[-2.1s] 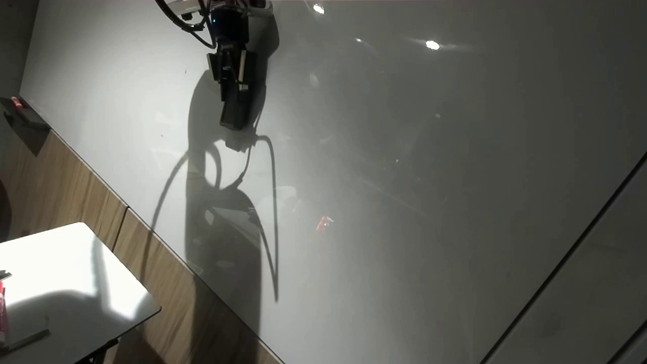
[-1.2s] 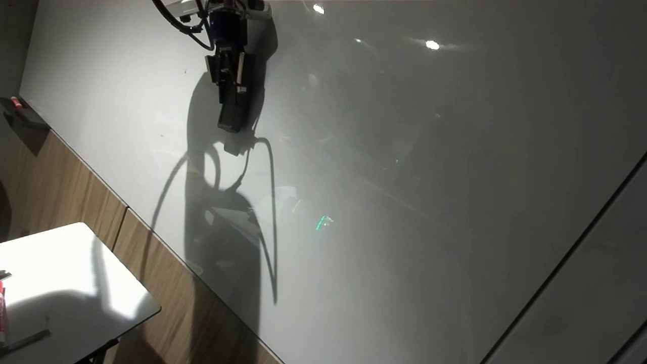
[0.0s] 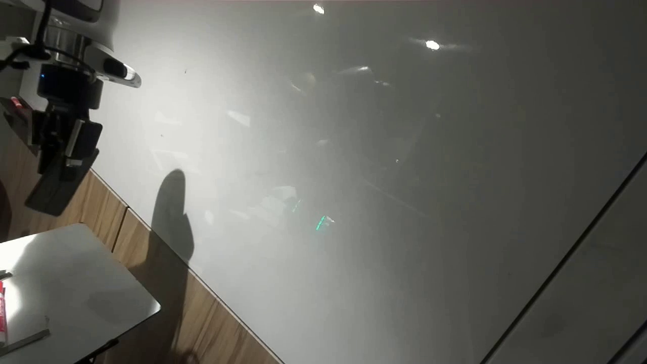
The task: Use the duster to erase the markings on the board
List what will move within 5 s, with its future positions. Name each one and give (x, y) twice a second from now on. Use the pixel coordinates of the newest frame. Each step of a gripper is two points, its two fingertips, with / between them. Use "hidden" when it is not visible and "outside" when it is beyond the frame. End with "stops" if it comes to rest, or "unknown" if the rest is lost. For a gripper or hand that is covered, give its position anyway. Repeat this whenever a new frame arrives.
dark rectangular duster: (62, 180) (53, 209) (44, 239) (46, 246) (51, 250) (55, 255) (55, 260) stops
gripper: (67, 180)/(48, 175) (60, 222)/(43, 214) (51, 241)/(34, 232) (53, 253)/(37, 243) (62, 256)/(47, 246) (65, 257)/(49, 247) (76, 259)/(51, 242) (96, 234)/(71, 217) (99, 201)/(71, 186) (93, 207)/(58, 192) (101, 225)/(62, 212)

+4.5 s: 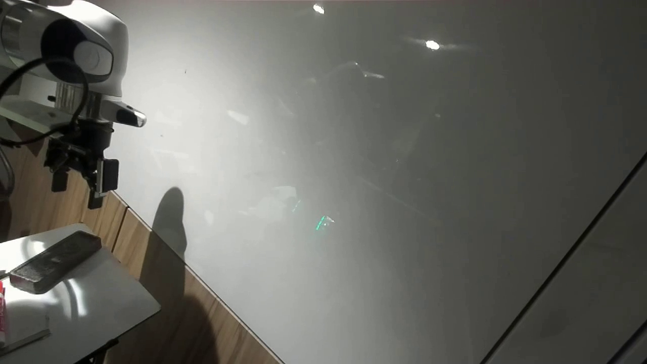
dark rectangular duster: (55, 262) (55, 262) (55, 262) (59, 261) (83, 263) (114, 266) (106, 261) (107, 254) (98, 258) stops
gripper: (94, 207)/(59, 193) (100, 226)/(62, 213) (97, 244)/(57, 231) (102, 252)/(70, 243) (124, 243)/(102, 237) (152, 262)/(134, 254) (143, 258)/(128, 249) (146, 253)/(132, 243) (136, 258)/(123, 247) (141, 256)/(123, 242) (149, 245)/(126, 229)

